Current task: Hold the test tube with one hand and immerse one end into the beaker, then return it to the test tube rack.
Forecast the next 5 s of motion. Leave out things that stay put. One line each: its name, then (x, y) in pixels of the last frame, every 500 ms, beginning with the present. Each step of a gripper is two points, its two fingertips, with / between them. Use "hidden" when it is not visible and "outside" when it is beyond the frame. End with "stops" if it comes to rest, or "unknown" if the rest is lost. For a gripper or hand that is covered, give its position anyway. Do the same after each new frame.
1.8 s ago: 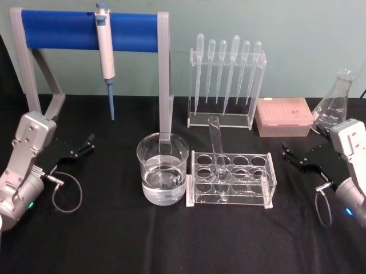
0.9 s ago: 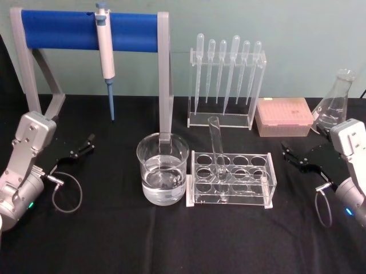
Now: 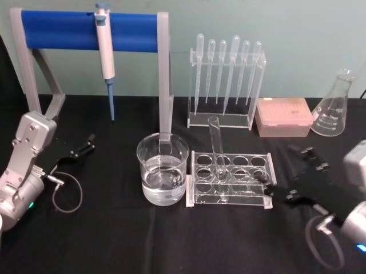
glass test tube: (218, 159) (218, 159) (218, 159) (219, 159) (226, 141) (233, 123) stops
robot's right gripper: (257, 179)/(286, 152) (205, 170)/(233, 142) (199, 157)/(223, 136) (208, 150)/(219, 141) (214, 138)/(222, 132) (226, 110)/(235, 106) stops

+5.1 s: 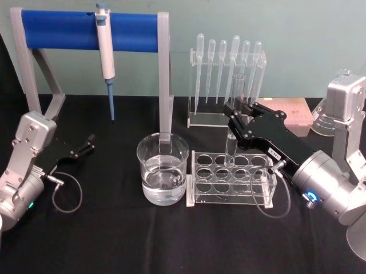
glass test tube: (234, 120) (234, 120) (234, 120) (234, 120) (234, 120) (199, 104) (166, 113) (167, 142) stops
robot's right gripper: (227, 110)/(235, 105) (227, 110)/(235, 105) (227, 110)/(235, 105) (227, 110)/(235, 105) (227, 110)/(235, 105) (193, 88)/(202, 83) (157, 105)/(165, 100) (157, 137)/(165, 131) stops

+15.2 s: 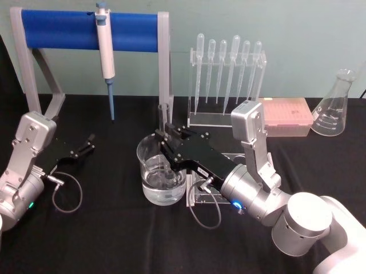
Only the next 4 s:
glass test tube: (167, 143) (196, 128) (226, 113) (228, 125) (224, 141) (221, 149) (218, 157) (217, 160) (217, 160)
robot's right gripper: (158, 136)/(165, 131) (161, 93)/(170, 87) (217, 91)/(226, 86) (220, 121)/(228, 115) (214, 134)/(222, 129) (208, 147)/(217, 140) (218, 168)/(241, 150) (291, 149)/(328, 138) (295, 148)/(331, 140)

